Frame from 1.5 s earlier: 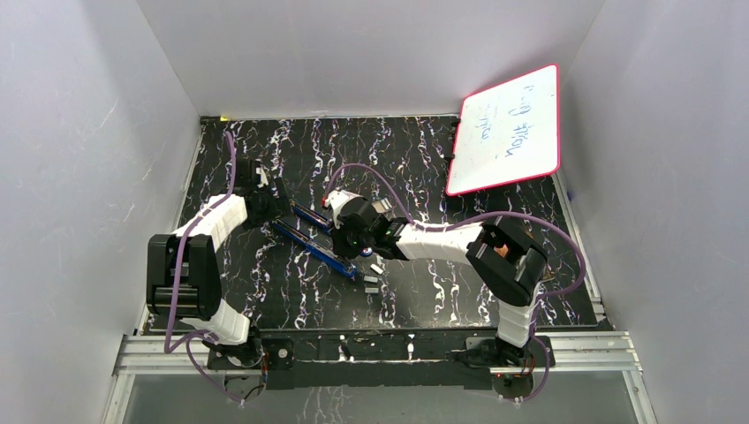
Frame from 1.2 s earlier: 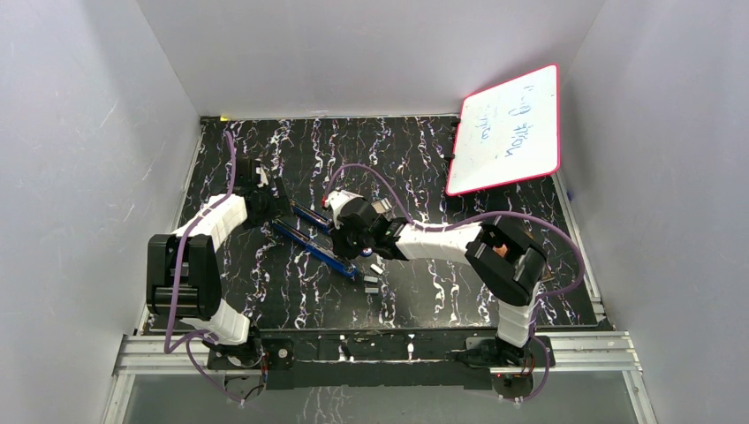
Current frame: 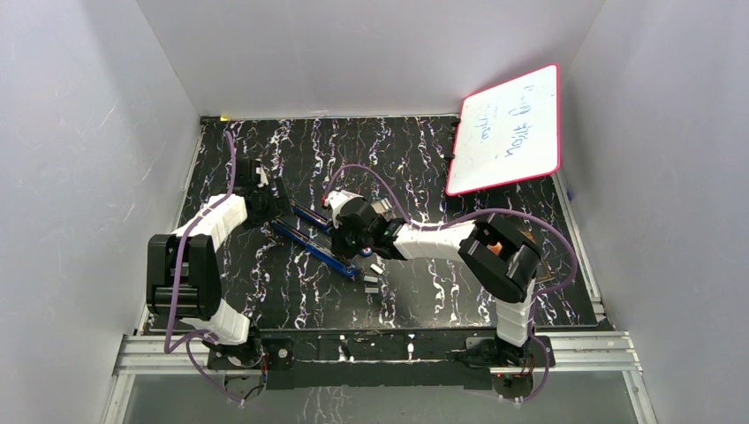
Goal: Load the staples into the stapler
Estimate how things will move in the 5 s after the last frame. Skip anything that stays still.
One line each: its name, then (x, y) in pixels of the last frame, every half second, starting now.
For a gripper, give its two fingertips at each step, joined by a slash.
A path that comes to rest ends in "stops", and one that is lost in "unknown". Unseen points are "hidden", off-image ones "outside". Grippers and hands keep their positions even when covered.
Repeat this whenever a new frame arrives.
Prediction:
right gripper: (332, 255)/(336, 252) (332, 254)/(335, 251) (331, 253)/(335, 250) (332, 254)/(335, 251) (332, 256)/(336, 252) (332, 256)/(336, 252) (332, 254)/(336, 250) (332, 252)/(336, 248) (330, 250)/(334, 246) (327, 287)/(329, 283) (332, 294)/(334, 289)

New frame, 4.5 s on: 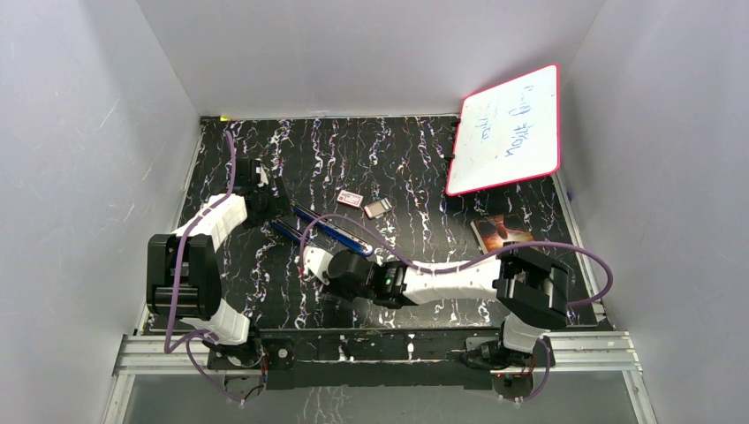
right gripper: (326, 290)/(329, 286) (333, 294)/(335, 289) (339, 297)/(341, 293) (342, 298)/(344, 294) (343, 298)/(345, 293) (343, 298)/(345, 293) (342, 300)/(346, 292) (344, 294)/(349, 285) (349, 289)/(354, 281) (349, 305)/(354, 296) (347, 310)/(351, 300)

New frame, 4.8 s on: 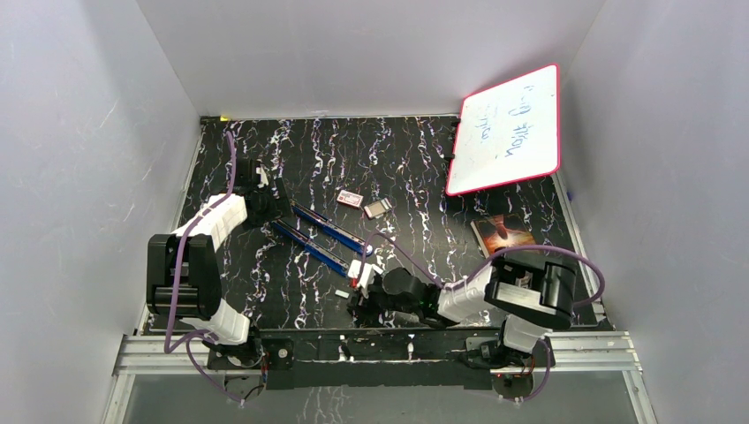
silver staple strip: (342, 294) (342, 294) (342, 294) (341, 294) (341, 294) (340, 293) (322, 277) (325, 249) stops
right gripper: (348, 310)/(352, 301) (345, 308)/(349, 299) (343, 304)/(347, 295) (342, 300)/(346, 294) (342, 299)/(346, 294) (341, 298)/(344, 293) (325, 282)/(328, 277) (329, 253)/(332, 249) stops

